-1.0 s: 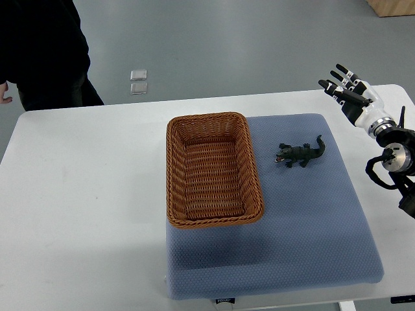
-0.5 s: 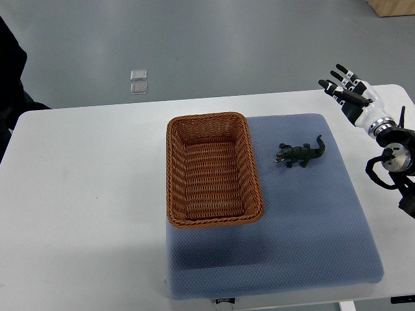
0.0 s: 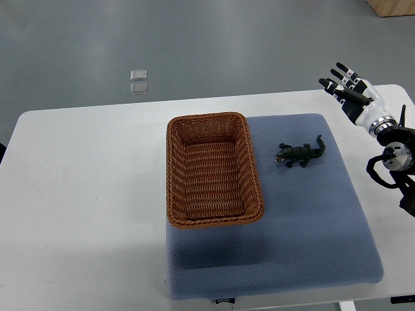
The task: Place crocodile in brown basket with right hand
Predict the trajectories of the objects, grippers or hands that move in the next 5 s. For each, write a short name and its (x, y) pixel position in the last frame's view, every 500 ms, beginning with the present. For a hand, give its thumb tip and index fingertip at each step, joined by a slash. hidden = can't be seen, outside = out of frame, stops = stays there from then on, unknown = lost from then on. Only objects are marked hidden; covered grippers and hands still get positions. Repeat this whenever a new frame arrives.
five-fingered robot hand: (320, 81)/(338, 64) (326, 77)/(343, 60) (317, 86)/(329, 61) (308, 96)/(316, 62) (300, 105)/(302, 63) (303, 127)/(293, 89) (306, 148)/(283, 114) (308, 167)/(275, 135) (305, 170)/(271, 139) (304, 172)/(272, 142) (305, 170)/(279, 146)

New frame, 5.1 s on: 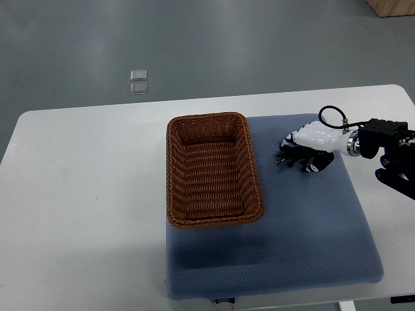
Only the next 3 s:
toy crocodile: (301, 153) (302, 146) (282, 139) stops
five-fingered robot hand: (305, 170)/(281, 147) (303, 161)/(283, 141) (287, 124)/(275, 119) (263, 126)/(250, 124) (279, 113)/(259, 75) (301, 97)/(307, 64) (314, 88)/(336, 58)

